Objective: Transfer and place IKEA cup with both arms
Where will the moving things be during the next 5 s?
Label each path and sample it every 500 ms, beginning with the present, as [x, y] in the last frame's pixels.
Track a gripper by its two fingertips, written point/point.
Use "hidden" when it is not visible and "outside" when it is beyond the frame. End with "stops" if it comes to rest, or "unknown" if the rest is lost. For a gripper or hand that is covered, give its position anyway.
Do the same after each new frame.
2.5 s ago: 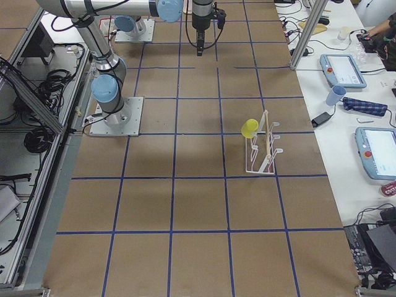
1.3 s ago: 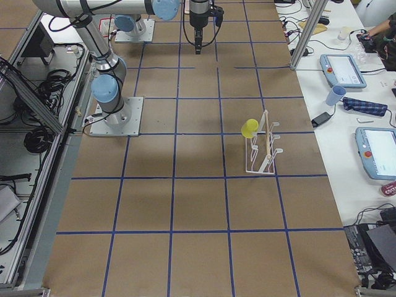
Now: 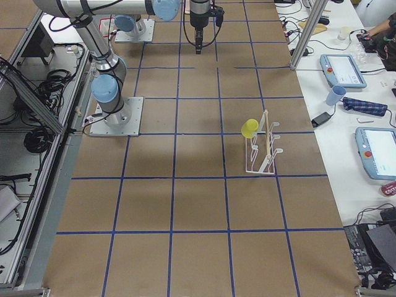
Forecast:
robot's right gripper: [199, 40]/[198, 53] [199, 41]/[199, 54] [203, 47]/[204, 61] [214, 66]/[220, 80] [228, 83]/[236, 97] [237, 98]/[245, 113] [244, 109]/[252, 124] [246, 114]/[254, 129] stops

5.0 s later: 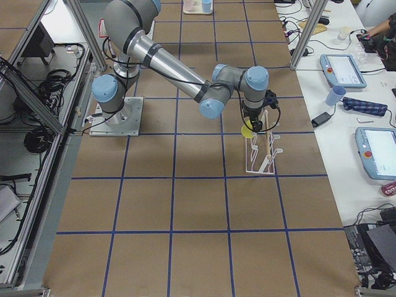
yellow cup: [249, 128] [249, 127] [248, 126] [248, 125] [249, 123] [249, 121] [244, 112] [238, 103] [233, 78] [229, 48] [227, 29]
robot's left gripper: outside outside outside outside outside outside outside outside outside [213, 2]/outside [215, 7]/outside
robot's right gripper: [246, 117]/[254, 132] [246, 118]/[253, 132] [246, 119]/[252, 132] [244, 119]/[251, 132] [244, 120]/[250, 131] [245, 116]/[251, 127] [240, 110]/[246, 121] [231, 94]/[236, 106] [229, 74]/[235, 85] [224, 37]/[230, 50] [218, 16]/[221, 30]

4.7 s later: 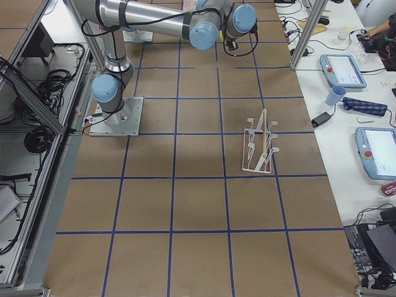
yellow cup: [227, 34] [226, 25] [226, 17] [225, 12] hidden hidden hidden hidden hidden [227, 4] hidden
robot's left gripper: [214, 4]/outside [214, 9]/outside [213, 8]/outside [216, 9]/outside [220, 11]/outside [220, 11]/[222, 4] [221, 7]/[222, 6] [222, 6]/[222, 5] [227, 4]/[227, 3] [227, 6]/[227, 5] [217, 6]/[216, 7]
robot's right gripper: [220, 26]/[225, 39] [218, 11]/[219, 26] [218, 12]/[218, 26] [216, 11]/[216, 25] [213, 9]/[213, 23] [212, 6]/[212, 20] [213, 6]/[212, 19] [214, 4]/[213, 23] [214, 12]/[211, 32] [214, 18]/[210, 39] [213, 32]/[208, 51]

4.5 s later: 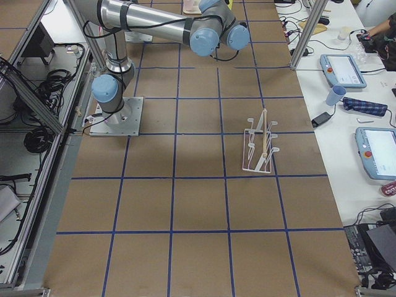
robot's left gripper: [227, 6]/[227, 5] [218, 7]/[218, 7] outside outside outside outside outside outside outside outside outside
robot's right gripper: [214, 17]/[210, 38] [213, 31]/[208, 50] [213, 40]/[208, 54] [211, 41]/[208, 52] [211, 43]/[208, 54] [212, 46]/[209, 58] [203, 46]/[199, 58] stops

